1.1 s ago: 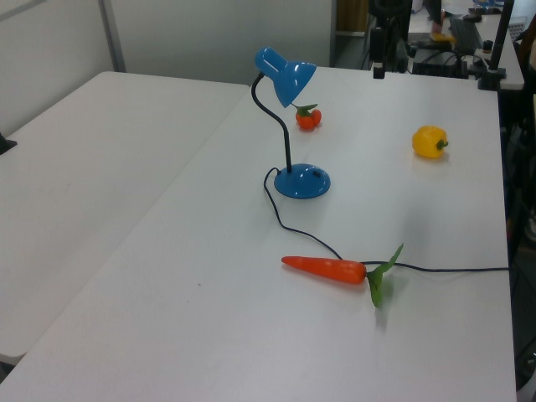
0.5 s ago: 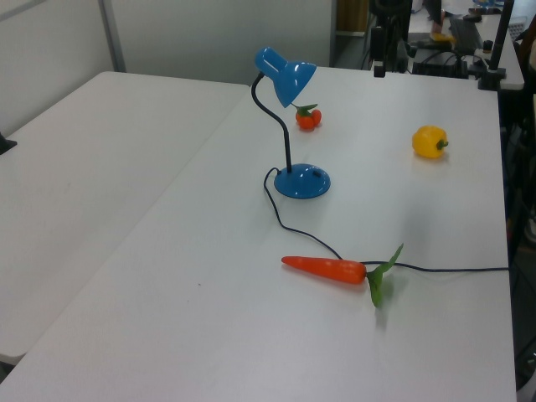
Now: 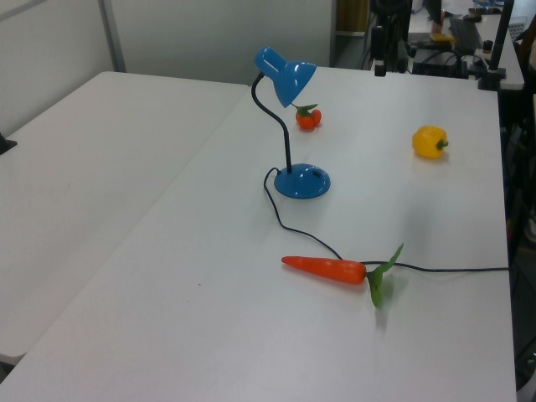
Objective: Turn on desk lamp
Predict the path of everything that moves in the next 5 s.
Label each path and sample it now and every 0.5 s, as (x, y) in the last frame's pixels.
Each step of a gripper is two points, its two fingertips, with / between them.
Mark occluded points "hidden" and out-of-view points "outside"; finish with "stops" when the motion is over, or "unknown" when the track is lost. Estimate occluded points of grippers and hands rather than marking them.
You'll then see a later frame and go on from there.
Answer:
gripper: (393, 61)/(382, 76) (389, 71)/(386, 77) (388, 75)/(388, 75) (379, 105)/(379, 105) (373, 145)/(373, 146) (352, 175)/(352, 175) (329, 173)/(329, 173) (317, 164)/(317, 164) (315, 168)/(314, 168) stops

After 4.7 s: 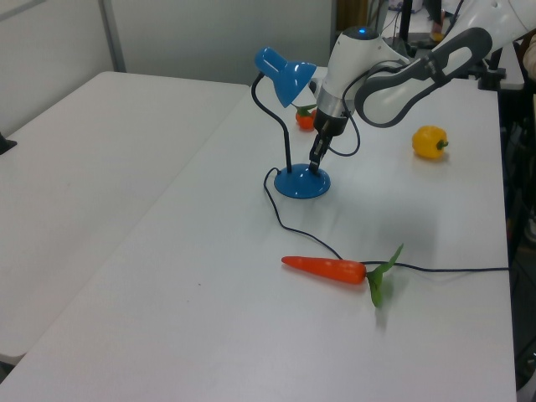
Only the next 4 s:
gripper: (313, 170)/(313, 171) (313, 172)/(313, 172) (313, 172)/(313, 172) (312, 173)/(312, 173) (311, 172)/(311, 173) (325, 172)/(325, 172) (362, 143)/(362, 143) (383, 81)/(383, 81) (390, 71)/(385, 80)

